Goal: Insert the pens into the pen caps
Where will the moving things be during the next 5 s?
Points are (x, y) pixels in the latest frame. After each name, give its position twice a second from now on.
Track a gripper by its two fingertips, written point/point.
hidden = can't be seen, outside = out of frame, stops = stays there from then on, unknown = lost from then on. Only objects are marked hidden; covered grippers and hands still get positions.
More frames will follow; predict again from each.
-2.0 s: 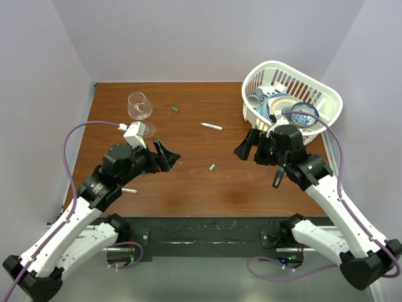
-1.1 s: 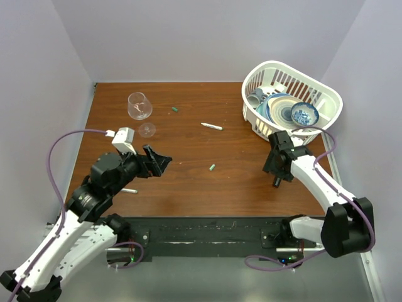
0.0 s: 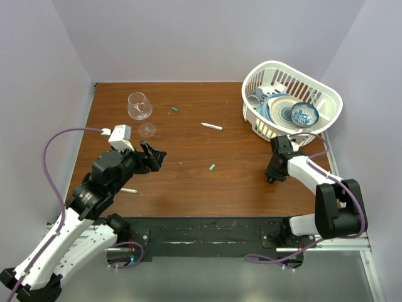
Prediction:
black highlighter with blue tip: (274, 174) (231, 171) (200, 167) (198, 168) (196, 168) (195, 164) (194, 166) (197, 167) (206, 166) (225, 163) (234, 162)
robot's left gripper: (146, 153)/(165, 152) (171, 156)/(185, 157) (187, 159)/(197, 160) (191, 161)/(197, 161) (197, 162)/(197, 162) (195, 152)/(195, 152) (195, 156)/(195, 156) (195, 157)/(194, 157) (187, 143)/(194, 146) (146, 150)/(146, 150) (133, 172)/(133, 172)
robot's right gripper: (268, 176)/(274, 178) (231, 175)/(236, 176) (197, 173)/(202, 173) (193, 174)/(198, 174) (187, 175)/(200, 173) (193, 176)/(199, 172) (191, 174)/(192, 172) (188, 177)/(188, 176) (196, 176)/(196, 175) (219, 171)/(220, 170) (227, 169)/(229, 168)

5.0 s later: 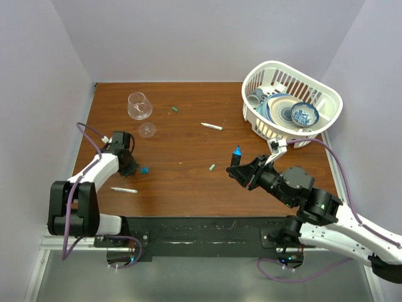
black highlighter with blue tip: (235, 162) (235, 162) (237, 161) (237, 161) (240, 161) (244, 160) (247, 161) (238, 162) (207, 167) (182, 168) (170, 167)
blue highlighter cap: (144, 171) (145, 170) (146, 169) (151, 170) (151, 170) (150, 170) (150, 170) (148, 170) (160, 160) (165, 152) (163, 151)
robot's left gripper: (133, 172)/(133, 172) (135, 173)/(135, 173) (141, 171)/(141, 171) (152, 179)/(152, 179) (140, 168)/(153, 166) (144, 169)/(154, 170) (145, 169)/(153, 169) (147, 168)/(150, 169) (161, 162)/(164, 161) (163, 149)/(166, 148) (161, 148)/(164, 146)
robot's right gripper: (227, 169)/(229, 168) (227, 168)/(229, 168) (229, 168)/(230, 167) (230, 168)/(231, 168) (232, 168)/(234, 167) (237, 166)/(238, 166) (238, 167)/(240, 167) (231, 169)/(233, 168) (203, 177)/(205, 177) (176, 174)/(178, 174) (171, 179)/(173, 178)

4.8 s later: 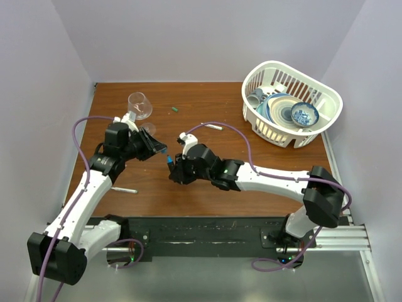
black highlighter with blue tip: (172, 168) (168, 166) (165, 165) (164, 160) (168, 154) (177, 154) (173, 159) (171, 160) (170, 162) (170, 160) (171, 155)
blue highlighter cap: (164, 150) (163, 151) (161, 152) (160, 149) (163, 142) (174, 142) (170, 146) (168, 148) (167, 150) (165, 148) (166, 143)
robot's left gripper: (162, 148)/(165, 146) (161, 148)/(164, 146) (159, 150)/(162, 148) (158, 149)/(161, 147) (156, 145)/(166, 145) (165, 131)/(169, 138) (170, 134)/(171, 142) (171, 139)/(172, 144) (172, 147)/(172, 148) (171, 148)/(171, 149) (174, 138)/(173, 144)
robot's right gripper: (171, 177)/(173, 176) (167, 176)/(169, 176) (164, 172)/(165, 171) (163, 169)/(165, 168) (165, 158)/(167, 157) (173, 164)/(174, 163) (171, 169)/(172, 167) (168, 171)/(169, 169) (168, 172)/(169, 170) (170, 169)/(171, 168) (170, 162)/(170, 160)

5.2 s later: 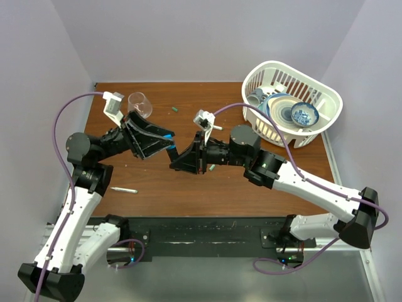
black highlighter with blue tip: (172, 154) (173, 155) (170, 158) (169, 156) (167, 154) (169, 150) (188, 143) (215, 164) (229, 174) (231, 175) (231, 178)
blue highlighter cap: (169, 142) (170, 143) (166, 147) (163, 146) (161, 144) (162, 141) (186, 132) (212, 152) hidden hidden hidden
robot's left gripper: (174, 133)/(174, 140) (174, 133)/(174, 136) (171, 139)/(171, 140) (166, 138)/(166, 139) (164, 136)/(164, 137) (163, 135)/(163, 136) (179, 110)/(184, 111) (144, 140)/(160, 132) (128, 186)/(140, 173) (129, 204)/(137, 191) (127, 201)/(134, 190)
robot's right gripper: (171, 164)/(171, 162) (171, 165)/(172, 163) (170, 168)/(171, 166) (169, 165)/(170, 163) (167, 162)/(168, 161) (167, 159)/(168, 158) (182, 153)/(183, 152) (213, 172)/(215, 172) (226, 180)/(228, 180) (227, 180)/(230, 180) (225, 180)/(232, 180)

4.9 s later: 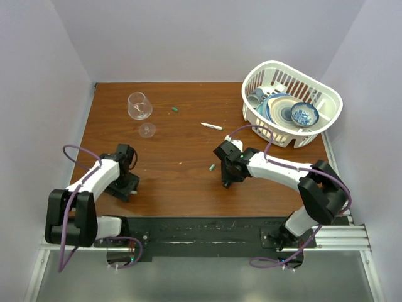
white pen: (124, 190) (125, 189) (143, 175) (174, 158) (180, 158) (178, 159) (175, 158) (167, 157) (163, 157) stops
robot's left gripper: (127, 201)/(134, 190) (130, 192)/(130, 192) (156, 171)/(156, 171) (177, 165)/(177, 165) (181, 166)/(181, 166) (183, 165)/(185, 165) (183, 166)/(184, 166) (173, 162)/(174, 163) (168, 160)/(169, 161) stops
robot's right gripper: (225, 180)/(232, 180) (220, 171)/(231, 171) (200, 157)/(215, 156) (181, 147)/(193, 148) (177, 150)/(181, 150) (176, 151)/(176, 151) (180, 154)/(188, 154) (204, 154)/(212, 149) (216, 166)/(221, 159) (212, 153)/(217, 151) (214, 157)/(220, 160)

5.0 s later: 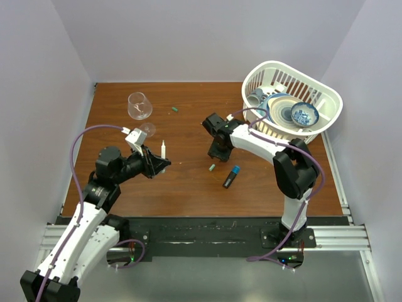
white pen: (163, 157) (163, 157) (163, 157) (163, 157) (168, 163) (175, 173) (180, 176) stops
light green pen cap: (212, 167) (212, 167) (212, 167) (213, 169) (219, 173) (210, 162) (193, 155) (186, 154) (183, 156) (182, 158) (183, 162)
robot's left gripper: (169, 161)/(170, 161) (169, 160)/(170, 161) (169, 161)/(170, 161) (169, 160)/(170, 161) (174, 167)/(175, 167) (182, 180)/(182, 180) (187, 182)/(187, 182) (187, 182)/(188, 182) stops
robot's right gripper: (214, 157)/(220, 160) (211, 162)/(216, 166) (212, 165)/(217, 168) (215, 167)/(216, 168) (220, 171)/(221, 171) (210, 158)/(212, 159) (194, 151)/(196, 151) (185, 150)/(187, 151) (183, 152)/(185, 152) (182, 154)/(183, 155) (183, 161)/(184, 161)

